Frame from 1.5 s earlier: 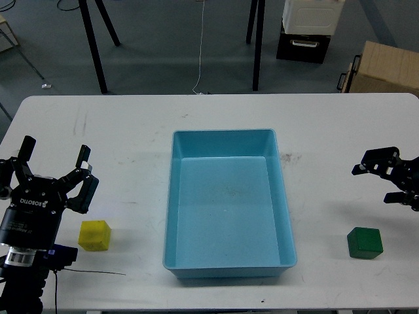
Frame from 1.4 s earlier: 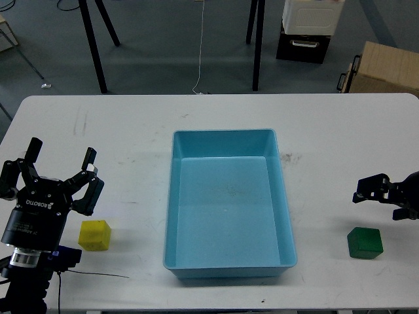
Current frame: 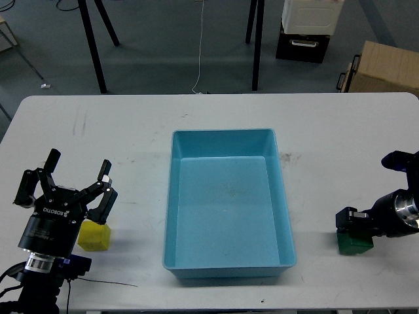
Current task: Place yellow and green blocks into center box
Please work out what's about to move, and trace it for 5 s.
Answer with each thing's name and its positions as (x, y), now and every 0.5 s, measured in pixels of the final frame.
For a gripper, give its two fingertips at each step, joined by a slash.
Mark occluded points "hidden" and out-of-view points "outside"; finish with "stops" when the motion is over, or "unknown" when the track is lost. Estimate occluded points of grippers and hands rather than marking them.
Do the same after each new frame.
green block: (355, 239) (240, 179) (216, 200) (209, 202) stops
robot's left gripper: (63, 153)/(110, 164) (63, 155)/(109, 166) (65, 156)/(111, 167) (65, 153)/(112, 164) (66, 145)/(113, 158) (55, 147)/(102, 156) outside/(18, 92) outside/(25, 61) (152, 89)/(119, 111) (95, 188)/(55, 183) (98, 209)/(59, 208)
robot's right gripper: (344, 226)/(344, 227) (202, 176)/(202, 176) (195, 191)/(232, 191) (252, 31)/(270, 73) outside/(398, 54) outside/(413, 167) outside outside outside outside/(417, 167) outside/(403, 173)

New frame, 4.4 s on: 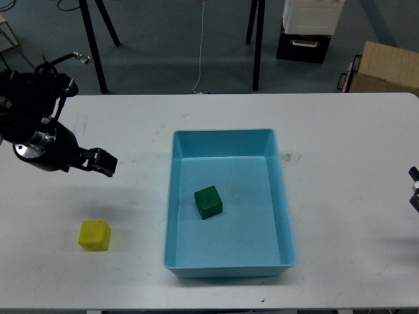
yellow block: (95, 235) (95, 235) (95, 235) (93, 235) (95, 222) (158, 163) (193, 175) (219, 189) (250, 186) stops
robot's left gripper: (105, 171)/(64, 167) (95, 210)/(57, 209) (106, 217)/(69, 218) (107, 223)/(72, 225) (84, 224)/(84, 224) (172, 150)/(172, 150) (221, 176)/(212, 172) (227, 179)/(197, 168) (246, 57)/(214, 76) outside/(98, 16) (4, 129)/(58, 139)
robot's right gripper: outside outside/(405, 173) outside/(402, 177) outside/(402, 178) outside/(401, 179) outside/(402, 179) outside/(403, 187) outside/(403, 188) outside/(404, 179) outside/(390, 158) outside/(386, 183)

